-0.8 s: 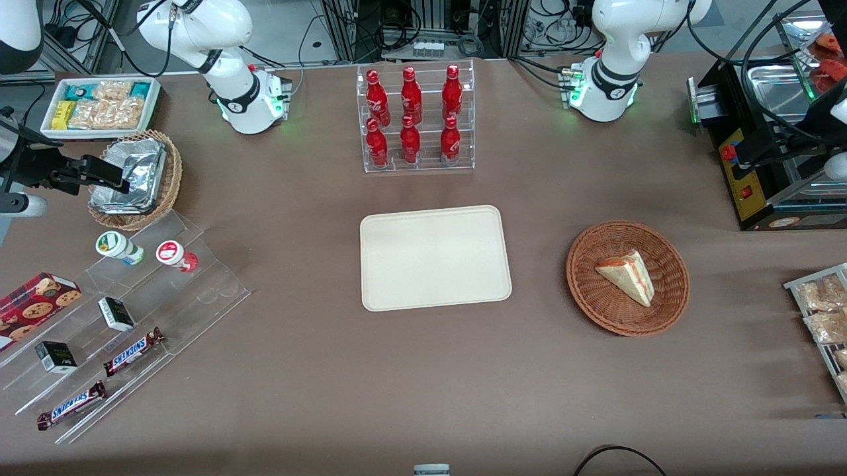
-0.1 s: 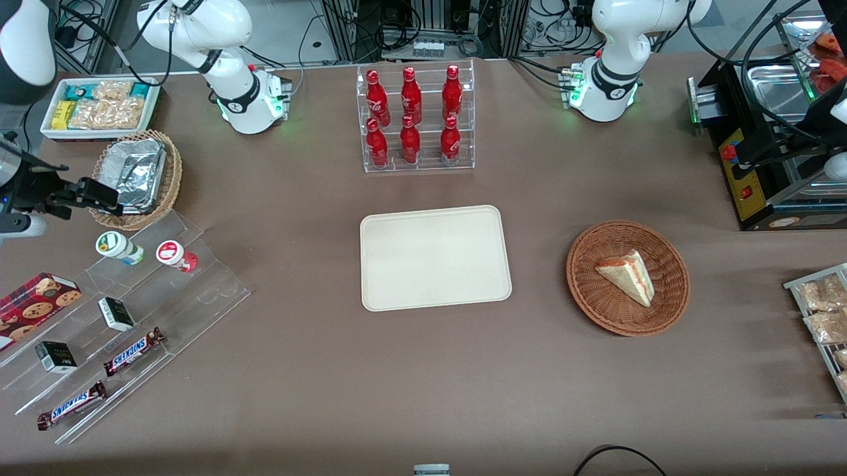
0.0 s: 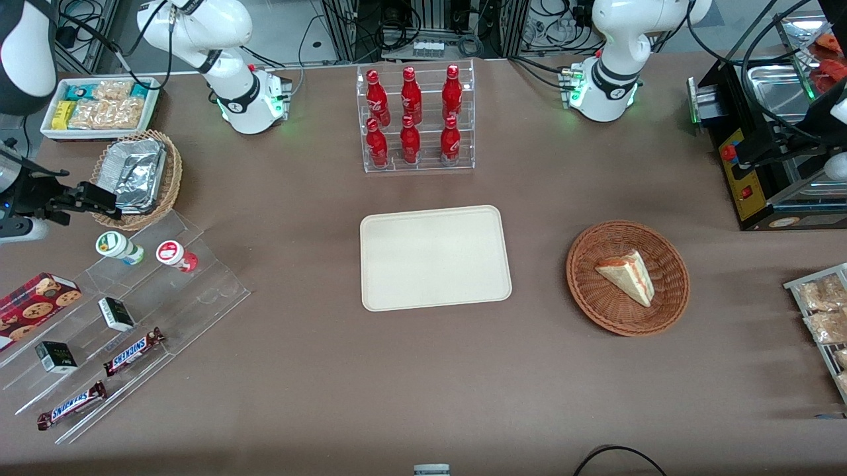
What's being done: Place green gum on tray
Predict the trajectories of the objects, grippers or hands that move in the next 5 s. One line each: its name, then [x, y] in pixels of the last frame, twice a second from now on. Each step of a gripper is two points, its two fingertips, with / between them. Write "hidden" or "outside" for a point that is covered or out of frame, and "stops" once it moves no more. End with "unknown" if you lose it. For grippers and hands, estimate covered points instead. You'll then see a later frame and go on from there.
green-and-white gum bottle: [119, 247] [119, 247] [119, 247] [119, 247] [119, 247] [119, 247] [119, 247] [120, 247] [126, 241] [211, 235] [298, 231]
gripper: [72, 220]/[119, 216] [72, 244]/[117, 229] [81, 256]/[122, 233] [87, 257]/[125, 233] [91, 255]/[128, 232] [94, 254]/[131, 231] [103, 251]/[127, 236] [104, 252]/[126, 237] [104, 245]/[128, 229] [184, 232]/[210, 219] [284, 225]/[310, 217]

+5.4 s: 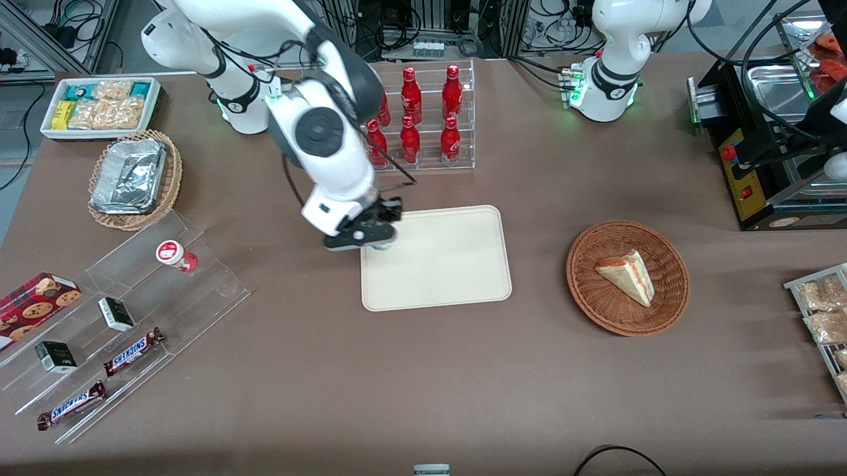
green-and-white gum bottle: [379, 234] [403, 236] [428, 238] stops
gripper: [361, 229]/[386, 225] [408, 238]/[431, 236] [424, 234]/[446, 232] [424, 237]/[445, 236] [423, 238]/[445, 236] [416, 239]/[450, 237] [395, 226]/[433, 226] [298, 193]/[344, 193] [189, 178]/[238, 175] [117, 175]/[166, 171] [82, 179]/[130, 174]

